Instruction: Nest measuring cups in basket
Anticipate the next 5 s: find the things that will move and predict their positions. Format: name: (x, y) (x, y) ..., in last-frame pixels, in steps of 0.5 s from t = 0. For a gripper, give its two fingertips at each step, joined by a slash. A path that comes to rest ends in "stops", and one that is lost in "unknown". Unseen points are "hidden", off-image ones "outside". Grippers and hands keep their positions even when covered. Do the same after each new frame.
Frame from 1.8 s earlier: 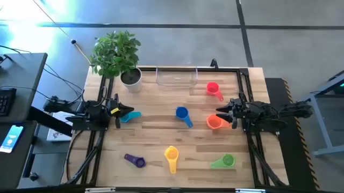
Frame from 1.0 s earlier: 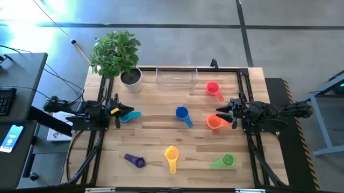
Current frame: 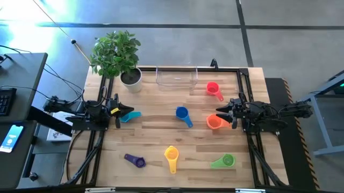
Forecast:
robot's right gripper: (216, 115)/(216, 110) (216, 115)/(216, 110) (216, 115)/(216, 110) (216, 114)/(216, 109) (216, 112)/(216, 108) (232, 89)/(232, 84) (243, 71)/(247, 67) (237, 66)/(243, 63) (219, 78)/(224, 75) (216, 81)/(221, 78) (220, 79)/(225, 77)

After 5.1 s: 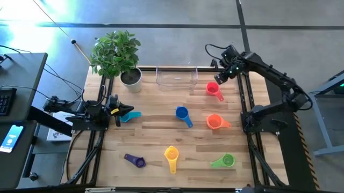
red measuring cup: (214, 91) (214, 91) (214, 91) (214, 91) (214, 91) (215, 92) (216, 95) (217, 103) (218, 116) (218, 120) (217, 121)
robot's right gripper: (220, 80)/(224, 78) (218, 87)/(222, 85) (216, 87)/(221, 85) (216, 86)/(221, 85) (216, 87)/(221, 86) (216, 91)/(218, 90) (218, 93)/(218, 93) (218, 100)/(218, 100) (217, 113)/(217, 113) (219, 117)/(219, 117) (217, 118)/(217, 117)

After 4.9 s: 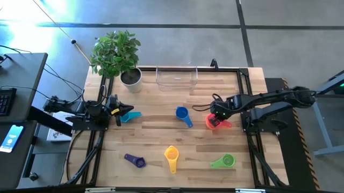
robot's left gripper: (134, 107)/(134, 107) (134, 107)/(134, 108) (134, 107)/(134, 108) (134, 107)/(134, 107) (133, 105)/(134, 105) (132, 103)/(131, 105) (128, 101)/(128, 104) (144, 107)/(144, 111) (159, 103)/(159, 107) (171, 102)/(170, 108) (178, 107)/(177, 111)
robot's right gripper: (217, 117)/(217, 117) (216, 118)/(218, 117) (216, 115)/(219, 114) (210, 109)/(213, 108) (205, 103)/(208, 102) (204, 103)/(206, 102) (198, 100)/(200, 100) (192, 96)/(194, 95) (189, 87)/(190, 86) (189, 84)/(190, 83) (192, 75)/(194, 74)

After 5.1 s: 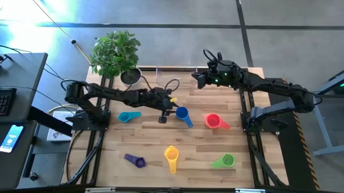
blue measuring cup: (184, 116) (184, 116) (183, 116) (182, 116) (182, 115) (184, 115) (186, 117) (186, 121) (186, 125) stops
robot's left gripper: (179, 108)/(178, 112) (182, 111)/(181, 115) (181, 116)/(180, 120) (180, 116)/(179, 120) (180, 116)/(179, 120) (183, 117)/(183, 117) (183, 119)/(183, 119) (184, 125)/(184, 125) (184, 128)/(183, 130) (183, 122)/(182, 124) (173, 107)/(172, 109)
robot's right gripper: (192, 74)/(194, 73) (194, 74)/(195, 73) (194, 75)/(196, 74) (194, 75)/(196, 74) (194, 75)/(196, 74) (196, 81)/(198, 80) (197, 86)/(199, 86) (198, 99)/(200, 99) (196, 104)/(198, 104) (194, 103)/(196, 103) (189, 106)/(192, 103)

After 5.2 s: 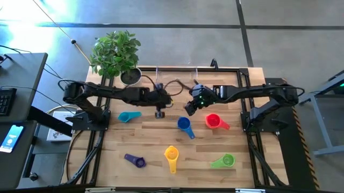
blue measuring cup: (186, 127) (186, 127) (186, 127) (186, 127) (188, 129) (202, 123) (214, 118) (217, 120) stops
robot's left gripper: (168, 99)/(168, 101) (163, 94)/(163, 96) (163, 93)/(163, 95) (163, 93)/(163, 95) (163, 93)/(163, 95) (163, 93)/(163, 95) (163, 93)/(163, 95) (163, 93)/(163, 95) (163, 93)/(163, 95) (163, 93)/(163, 95) (164, 98)/(164, 100)
robot's right gripper: (185, 108)/(188, 105) (183, 117)/(186, 113) (186, 120)/(189, 116) (187, 122)/(189, 120) (188, 122)/(188, 122) (202, 115)/(202, 115) (211, 111)/(211, 111) (213, 113)/(213, 113) (214, 114)/(214, 114) (214, 115)/(214, 113) (209, 113)/(210, 111)

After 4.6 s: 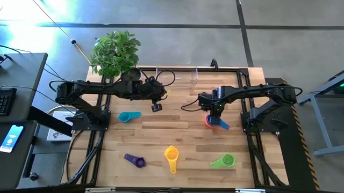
yellow measuring cup: (171, 158) (171, 158) (171, 158) (171, 158) (171, 158) (171, 158) (171, 158) (169, 157) (168, 154) (175, 141) (180, 125)
robot's left gripper: (163, 93)/(163, 95) (164, 101)/(165, 103) (162, 117)/(162, 119) (161, 134)/(161, 136) (165, 141)/(166, 145) (167, 144)/(168, 148) (167, 147)/(169, 151) (167, 148)/(167, 150) (168, 148)/(168, 148) (176, 136)/(176, 137) (179, 117)/(179, 117)
robot's right gripper: (214, 114)/(214, 112) (208, 113)/(209, 111) (200, 116)/(201, 115) (199, 126)/(201, 125) (200, 131)/(202, 129) (200, 130)/(202, 129) (201, 130)/(203, 129) (201, 130)/(203, 129) (200, 129)/(201, 128) (199, 123)/(200, 121) (197, 109)/(199, 108)

